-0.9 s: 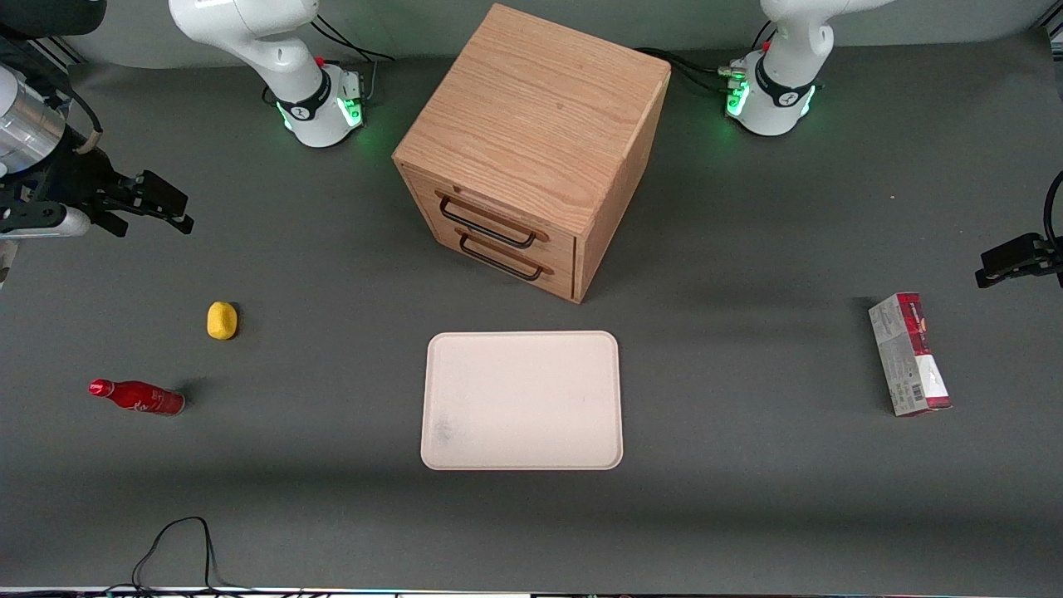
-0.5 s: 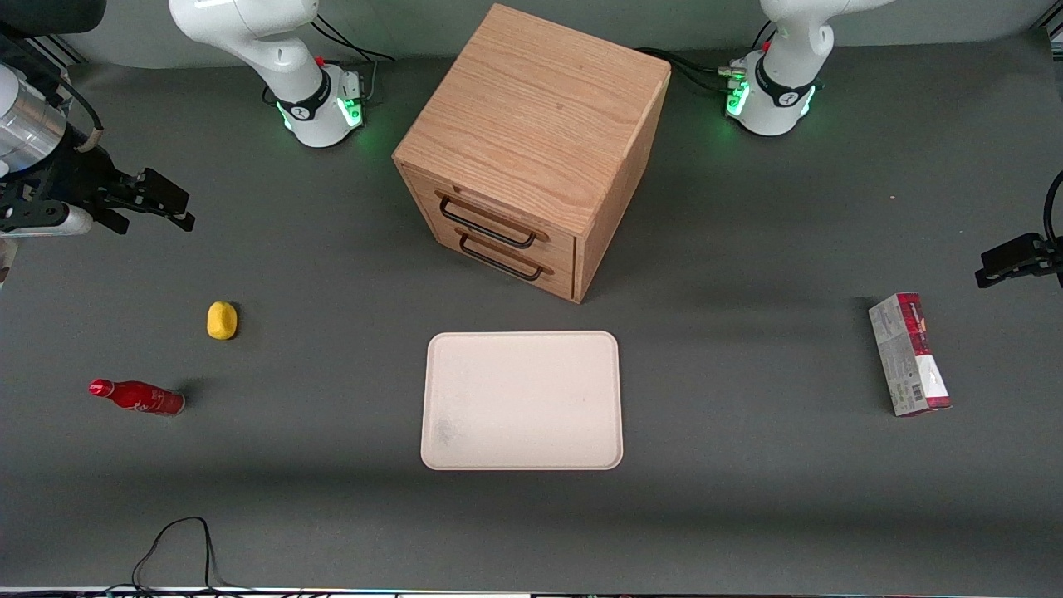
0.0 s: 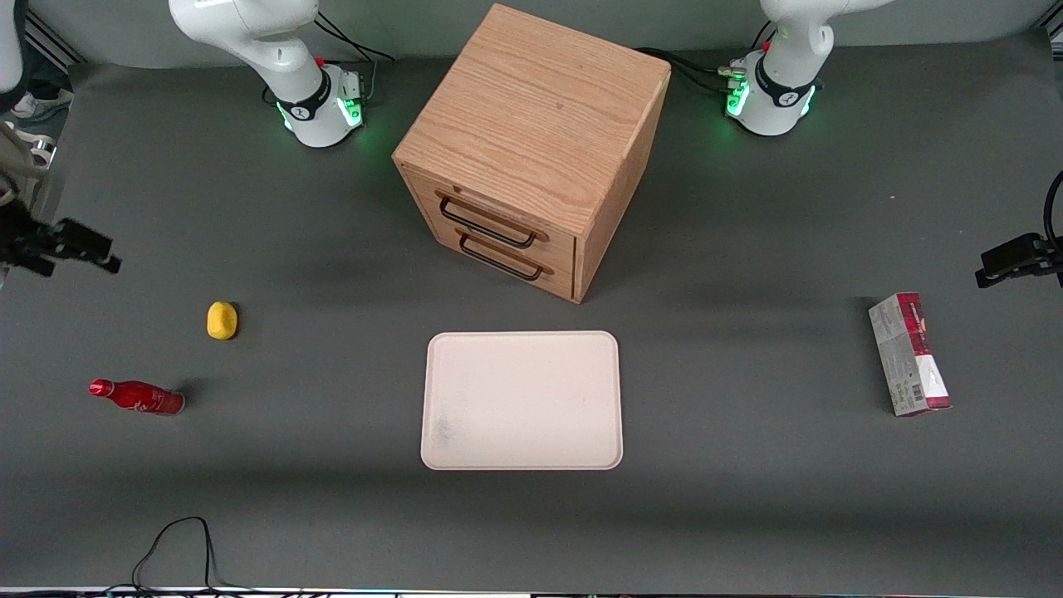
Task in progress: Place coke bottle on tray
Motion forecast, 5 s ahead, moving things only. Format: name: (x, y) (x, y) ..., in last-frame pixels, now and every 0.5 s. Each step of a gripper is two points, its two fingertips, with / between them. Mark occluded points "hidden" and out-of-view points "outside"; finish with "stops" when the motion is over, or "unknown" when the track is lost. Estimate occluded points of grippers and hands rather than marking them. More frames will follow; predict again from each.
red coke bottle: (141, 397) (141, 397) (141, 397) (141, 397) (141, 397) (134, 385) (126, 373) (132, 365) (235, 389) (338, 412) (425, 432)
gripper: (57, 272)/(117, 269) (42, 346)/(99, 336) (80, 393)/(130, 381) (90, 399)/(139, 387) (95, 395)/(131, 385) (108, 392)/(125, 388) (87, 389)/(105, 383) (86, 356)/(108, 348) (204, 343)/(226, 336) (355, 372)/(376, 368) (404, 428)/(423, 424)

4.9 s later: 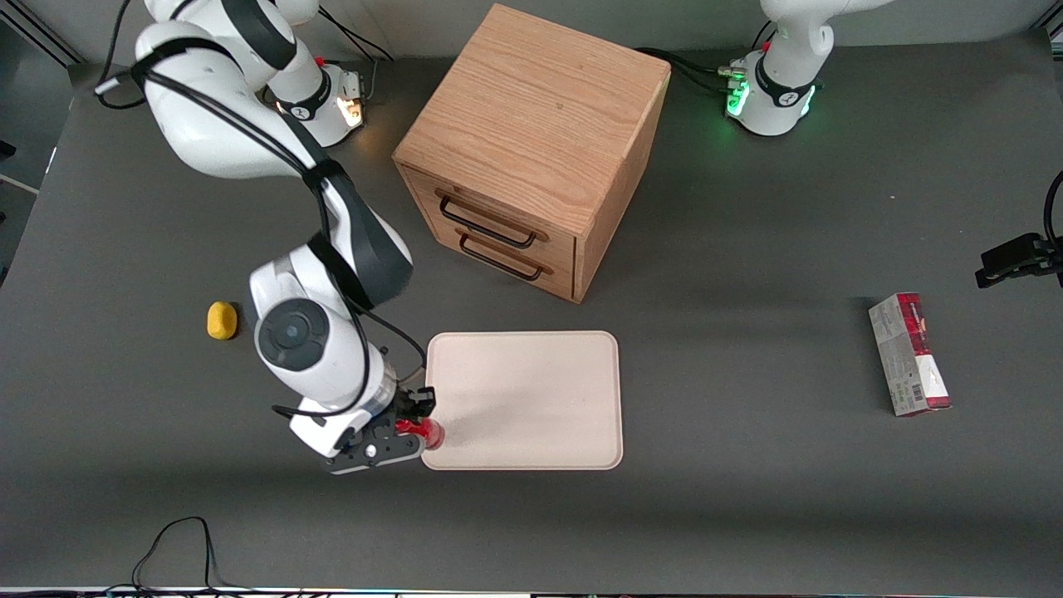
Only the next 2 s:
gripper: (398, 423)/(417, 419) (414, 432)/(431, 428) (417, 431)/(436, 427) (400, 437)/(450, 426) (344, 415)/(401, 408)

